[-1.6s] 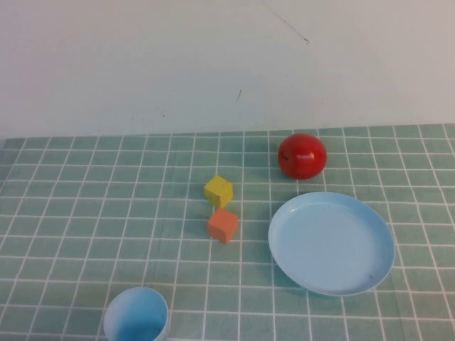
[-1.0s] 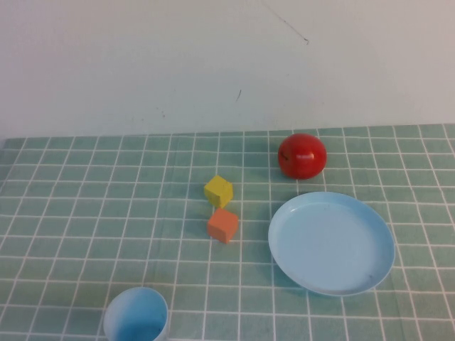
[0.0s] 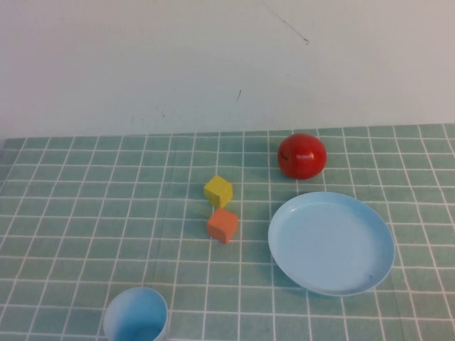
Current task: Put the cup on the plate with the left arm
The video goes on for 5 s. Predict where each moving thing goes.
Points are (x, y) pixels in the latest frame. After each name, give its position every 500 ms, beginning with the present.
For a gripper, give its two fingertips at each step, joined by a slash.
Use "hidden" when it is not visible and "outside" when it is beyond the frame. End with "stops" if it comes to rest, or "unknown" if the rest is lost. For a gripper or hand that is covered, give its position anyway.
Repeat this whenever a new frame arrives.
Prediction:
light blue cup: (136, 320) (136, 320) (136, 320) (136, 320) (136, 320) (136, 320) (160, 297) (214, 271) (275, 244) (325, 221) (327, 217)
robot's left gripper: outside outside (59, 302)/(59, 302) (92, 297)/(92, 297) (80, 276)/(106, 278) (113, 294)/(139, 301) (139, 310)/(140, 310) (211, 191)/(212, 191) (301, 194)/(302, 194) (307, 211)/(313, 215) (294, 145)/(315, 157)

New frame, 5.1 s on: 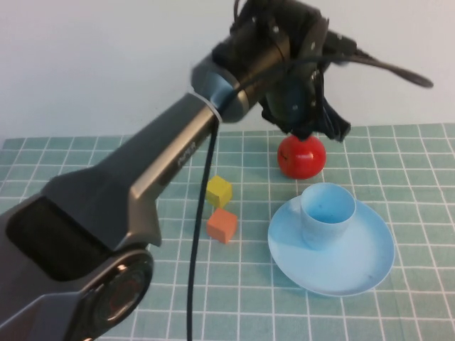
robot's left gripper: (293, 128)/(304, 133) outside outside (289, 174)/(290, 174) (266, 167)/(266, 168) (177, 40)/(177, 40) outside outside outside outside outside

